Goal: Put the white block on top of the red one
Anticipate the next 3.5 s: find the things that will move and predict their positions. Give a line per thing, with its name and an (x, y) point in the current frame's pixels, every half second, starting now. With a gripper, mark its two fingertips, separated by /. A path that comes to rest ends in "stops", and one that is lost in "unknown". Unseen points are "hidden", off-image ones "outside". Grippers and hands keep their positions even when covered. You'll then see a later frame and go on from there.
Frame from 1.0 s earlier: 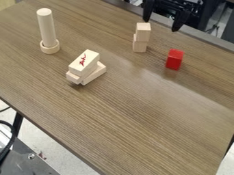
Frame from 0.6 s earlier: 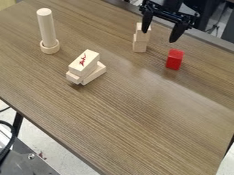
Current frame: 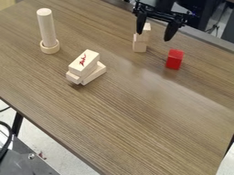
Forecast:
white wooden cube: (143, 32) (143, 32) (143, 30) (142, 29) (154, 27) (174, 29) (178, 35) (177, 44)
black robot gripper: (139, 34)/(166, 41) (133, 37)/(159, 43) (134, 34)/(155, 38) (134, 31)/(152, 33) (145, 28)/(163, 31) (164, 30)/(183, 33) (168, 36)/(187, 40) (167, 44)/(185, 49)

